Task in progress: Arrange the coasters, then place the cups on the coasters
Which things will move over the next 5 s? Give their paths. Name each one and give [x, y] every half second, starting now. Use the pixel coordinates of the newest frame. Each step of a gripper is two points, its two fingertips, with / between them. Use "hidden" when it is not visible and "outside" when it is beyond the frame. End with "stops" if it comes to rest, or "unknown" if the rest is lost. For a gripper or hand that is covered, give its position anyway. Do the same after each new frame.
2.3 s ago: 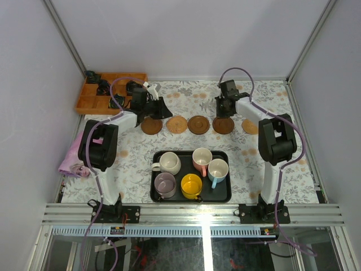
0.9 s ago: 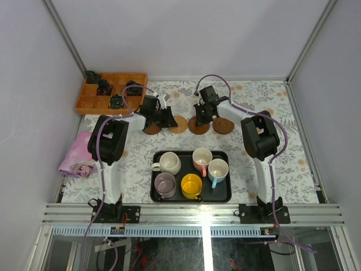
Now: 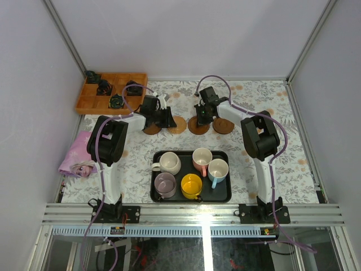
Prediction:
robot's left gripper: [172, 124]/[175, 124] [172, 120]/[176, 120] [168, 105]/[172, 105] [158, 116]/[164, 116] [157, 117]/[163, 117] [157, 118]/[163, 118] [157, 118]/[163, 118] [157, 118]/[163, 118] [157, 118]/[163, 118] [155, 117]/[163, 117] [148, 119]/[163, 121]
robot's right gripper: [198, 126]/[198, 126] [197, 119]/[197, 119] [224, 118]/[224, 118] [252, 128]/[253, 128] [254, 128]/[255, 128] [251, 128]/[251, 128] [248, 128]/[249, 128] [247, 128]/[247, 128] [251, 115]/[253, 115] [249, 108]/[264, 110] [263, 109]/[283, 115]

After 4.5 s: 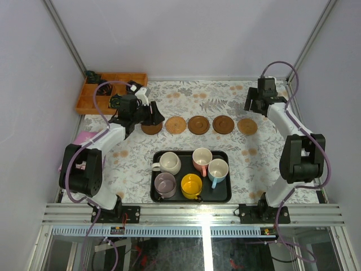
light blue cup: [218, 171] [218, 171] [218, 171] [218, 171] [218, 171] [218, 171] [218, 171] [218, 171] [219, 170] [221, 169] [229, 160]
robot's left gripper: [156, 117]/[163, 117] [148, 119]/[163, 121] [139, 123]/[156, 124] [137, 134]/[153, 134] [139, 134]/[156, 133] [140, 130]/[156, 130] stops
robot's right gripper: [249, 108]/[264, 110] [263, 109]/[282, 114] [266, 123]/[286, 129] [240, 146]/[259, 149] [228, 160]/[247, 159] [211, 176]/[230, 171] [207, 181]/[227, 178] [215, 179]/[227, 179] [216, 181]/[226, 181] [219, 181]/[222, 181] [226, 172]/[229, 173]

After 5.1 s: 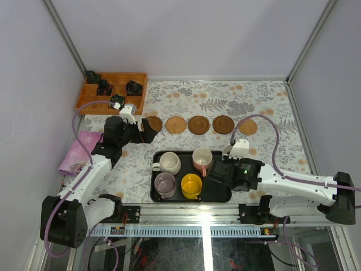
light blue cup: [231, 158] [255, 127] [256, 111] [253, 112] [252, 116] stops
robot's left gripper: [140, 130]/[157, 131] [141, 128]/[158, 128] [140, 121]/[156, 119] [140, 119]/[156, 117] [141, 120]/[157, 118] [141, 120]/[157, 118] [141, 121]/[157, 118] [141, 121]/[157, 119] [142, 120]/[158, 118] [143, 120]/[159, 118] [145, 122]/[160, 120]
robot's right gripper: [230, 167]/[232, 167] [258, 137]/[261, 137] [257, 118]/[259, 118] [254, 120]/[256, 120] [252, 124]/[254, 124] [251, 126]/[253, 126] [251, 126]/[253, 126] [248, 123]/[257, 123] [249, 119]/[264, 121] [230, 133]/[246, 132] [210, 156]/[226, 150]

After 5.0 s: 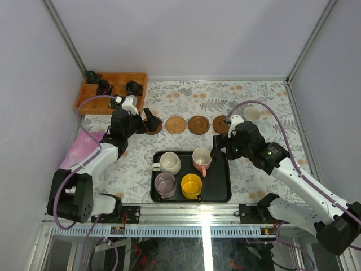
pink cup: [202, 160] [202, 160] [202, 160] [202, 160] [204, 158] [206, 153] [212, 137] [219, 127] [226, 117] stops
robot's left gripper: [144, 121]/[160, 120] [144, 124]/[160, 123] stops
robot's right gripper: [211, 154]/[228, 148] [199, 172]/[215, 164] [200, 169]/[217, 163] [198, 169]/[214, 164] [201, 169]/[211, 166] [209, 169]/[211, 169] [213, 151]/[215, 151] [227, 133]/[229, 133] [227, 127]/[229, 127] stops

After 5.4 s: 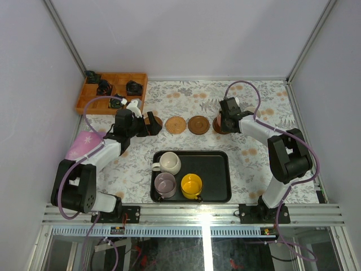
robot's left gripper: [145, 127]/[161, 126] [143, 129]/[159, 126] [139, 123]/[153, 115] [146, 117]/[161, 116] [158, 121]/[172, 123] [180, 135]/[186, 151] [192, 141]/[193, 158] stops
robot's right gripper: [224, 129]/[227, 129] [220, 129]/[231, 129] [225, 123]/[237, 124] [226, 122]/[238, 122] [228, 121]/[240, 121] [229, 121]/[241, 121] [229, 121]/[241, 121] [229, 122]/[240, 122] [229, 122]/[240, 122] stops

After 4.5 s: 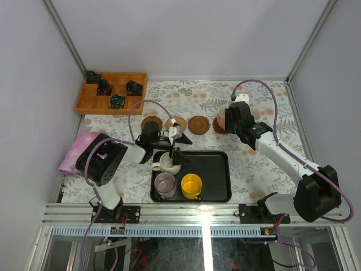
yellow cup: [191, 186] [191, 186] [191, 186] [191, 186] [191, 186] [191, 186] [191, 186] [191, 186] [191, 185] [191, 183] [196, 174]
robot's left gripper: [193, 143]/[194, 159] [193, 142]/[194, 159] [185, 130]/[190, 149] [165, 128]/[177, 145] [144, 127]/[163, 135] [126, 122]/[147, 120] [123, 124]/[144, 121] stops
robot's right gripper: [229, 125]/[239, 124] [229, 125]/[239, 124] [222, 128]/[231, 127] [216, 152]/[228, 148] [207, 172]/[221, 167] [200, 193]/[214, 182] [197, 197]/[210, 186] [197, 199]/[208, 189] [194, 194]/[204, 186] [197, 193]/[201, 189] [201, 188]/[203, 187]

